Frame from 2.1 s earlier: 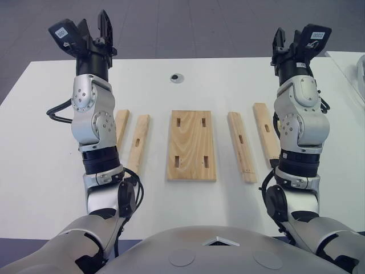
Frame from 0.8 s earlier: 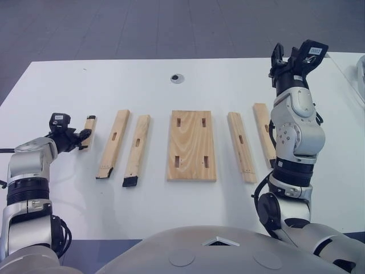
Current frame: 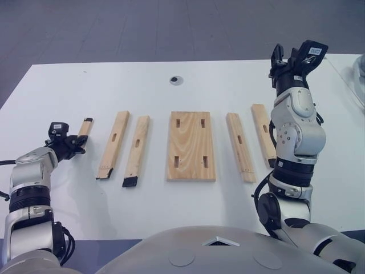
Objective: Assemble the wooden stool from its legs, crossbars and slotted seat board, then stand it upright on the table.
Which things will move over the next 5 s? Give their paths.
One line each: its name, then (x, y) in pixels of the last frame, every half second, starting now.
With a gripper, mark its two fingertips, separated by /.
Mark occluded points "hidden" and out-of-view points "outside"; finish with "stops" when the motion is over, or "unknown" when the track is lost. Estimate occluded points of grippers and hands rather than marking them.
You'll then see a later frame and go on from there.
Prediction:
short wooden crossbar with black taped ends: (84, 135) (163, 57) (200, 55) (202, 58) (202, 62) (203, 65) (213, 73) (260, 91) (252, 120) (252, 122) (251, 125)
left gripper: (78, 137)/(87, 137) (155, 60)/(166, 65) (192, 55)/(204, 62) (194, 60)/(204, 66) (195, 64)/(205, 71) (195, 68)/(206, 75) (184, 70)/(195, 76) (140, 63)/(157, 67) (125, 67)/(144, 70) (125, 69)/(144, 72) (126, 71)/(145, 74)
right gripper: (279, 43)/(294, 48) (223, 8)/(228, 19) (193, 26)/(199, 39) (202, 36)/(207, 46) (204, 40)/(212, 44) (205, 41)/(215, 40) (214, 50)/(225, 49) (261, 73)/(272, 75) (253, 104)/(264, 108) (254, 107)/(264, 110) (254, 110)/(264, 113)

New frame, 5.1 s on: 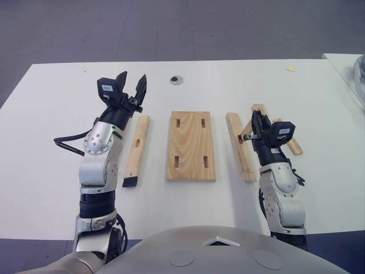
short wooden crossbar with black taped ends: (251, 126) (250, 126) (249, 126) (251, 127) (253, 128) (252, 125) (251, 120) (252, 120) (253, 120) (256, 123) (258, 123)
plain wooden stool leg: (242, 147) (242, 147) (242, 147) (244, 146) (246, 144) (246, 143) (245, 141) (245, 142) (245, 143) (247, 144) (249, 144)
left gripper: (126, 71)/(145, 74) (128, 72)/(146, 75) (129, 73)/(148, 77) (130, 73)/(149, 77) (130, 73)/(149, 77) (130, 79)/(148, 81) (129, 86)/(148, 87) (125, 83)/(143, 84) (120, 80)/(139, 81) stops
right gripper: (254, 111)/(264, 114) (253, 110)/(263, 114) (252, 110)/(262, 114) (253, 113)/(262, 116) (253, 115)/(263, 118) (253, 112)/(262, 114) (251, 107)/(261, 109) (246, 118)/(257, 119) (241, 129)/(253, 129) (238, 135)/(251, 134) (239, 137)/(252, 136)

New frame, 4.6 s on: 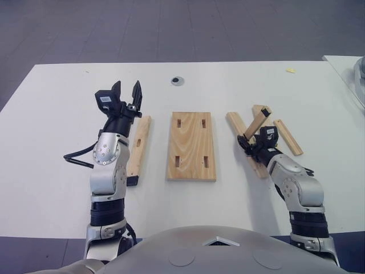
short wooden crossbar with black taped ends: (257, 123) (259, 123) (263, 55) (259, 18) (253, 21) (246, 32) (244, 40) (238, 55) (239, 57) (240, 57) (197, 41)
plain wooden stool leg: (248, 144) (249, 144) (238, 81) (219, 49) (209, 52) (202, 61) (199, 66) (198, 80) (197, 81) (199, 82) (163, 55)
left gripper: (120, 81)/(138, 81) (120, 80)/(138, 80) (153, 42)/(170, 45) (178, 37)/(186, 34) (184, 47)/(187, 38) (186, 58)/(186, 44) (191, 64)/(193, 49) (193, 61)/(193, 48) (194, 59)/(193, 52) (195, 60)/(194, 53) (158, 43)/(159, 31)
right gripper: (238, 136)/(250, 135) (239, 137)/(252, 136) (229, 77)/(242, 75) (209, 41)/(219, 44) (201, 45)/(210, 48) (196, 56)/(205, 57) (195, 64)/(204, 65) (193, 79)/(202, 80) (193, 81)/(202, 81) (196, 79)/(203, 83) (193, 93)/(200, 101)

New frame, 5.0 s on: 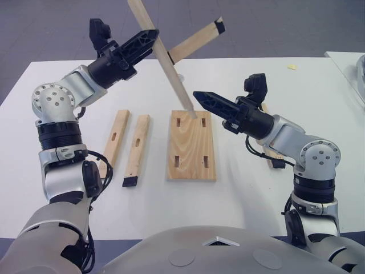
short wooden crossbar with black taped ends: (197, 41) (174, 56) (180, 81) (191, 107) (201, 134) (199, 138) (201, 138) (200, 140) (198, 141) (200, 141) (197, 139)
plain wooden stool leg: (163, 55) (143, 61) (146, 82) (153, 106) (159, 130) (159, 132) (161, 132) (160, 134) (159, 135) (160, 136) (157, 136)
left gripper: (158, 43)/(159, 31) (138, 46)/(148, 52) (144, 67)/(152, 79) (155, 92)/(159, 107) (166, 116)/(166, 135) (165, 120)/(165, 139) (168, 120)/(168, 139) (168, 123)/(168, 142) (166, 123)/(166, 142) (167, 124)/(167, 144) (164, 124)/(164, 143)
right gripper: (193, 93)/(200, 101) (209, 70)/(216, 80) (225, 57)/(231, 68) (240, 46)/(246, 57) (255, 35)/(261, 47) (255, 36)/(260, 48) (254, 37)/(259, 48) (253, 37)/(259, 48) (252, 37)/(257, 49) (251, 38)/(256, 50) (249, 41)/(254, 53)

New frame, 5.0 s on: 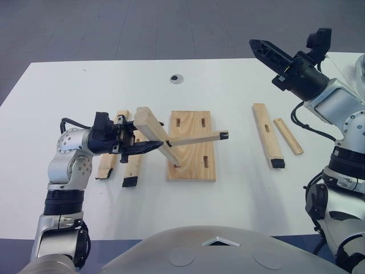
short wooden crossbar with black taped ends: (197, 139) (194, 136) (198, 140) (197, 141) (200, 152) (204, 159) (207, 155) (208, 147) (207, 134) (206, 127) (205, 145)
plain wooden stool leg: (157, 136) (152, 132) (157, 136) (157, 137) (160, 149) (165, 157) (168, 154) (170, 146) (172, 133) (172, 122) (169, 141)
slotted wooden seat board: (191, 146) (191, 146) (191, 146) (191, 146) (194, 151) (197, 154) (199, 151) (201, 146) (199, 138) (194, 133) (198, 144)
left gripper: (164, 124)/(164, 143) (160, 120)/(160, 140) (164, 124)/(164, 144) (163, 126)/(163, 145) (167, 138)/(167, 158) (171, 146)/(171, 167) (174, 143)/(175, 163) (176, 137)/(177, 155) (177, 124)/(179, 141) (176, 113)/(178, 130) (170, 141)/(172, 159)
right gripper: (249, 41)/(254, 53) (249, 44)/(254, 55) (248, 44)/(253, 55) (248, 46)/(253, 57) (247, 46)/(252, 58) (246, 46)/(252, 58) (245, 46)/(251, 58) (245, 47)/(250, 59) (243, 50)/(248, 62) (243, 52)/(248, 64) (245, 50)/(250, 62)

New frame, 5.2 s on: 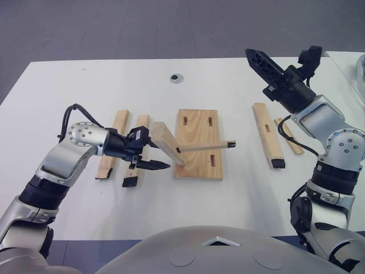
wooden stool leg with black taped tip: (136, 150) (136, 150) (136, 150) (136, 150) (136, 150) (138, 150) (137, 138) (177, 16) (194, 31) (203, 41) (201, 42)
left gripper: (168, 148)/(171, 166) (133, 110)/(138, 137) (106, 124)/(123, 141) (109, 132)/(129, 144) (124, 137)/(146, 147) (139, 143)/(155, 147) (137, 127)/(150, 131) (195, 0)/(202, 0) (204, 16)/(213, 24) (208, 27)/(218, 39) (206, 28)/(216, 40)
right gripper: (246, 50)/(250, 62) (245, 51)/(249, 63) (245, 63)/(249, 75) (244, 73)/(248, 84) (240, 74)/(244, 85) (240, 74)/(244, 85) (242, 72)/(246, 83) (242, 0)/(244, 0) (231, 0)/(236, 0) (222, 0)/(230, 0) (220, 0)/(228, 0)

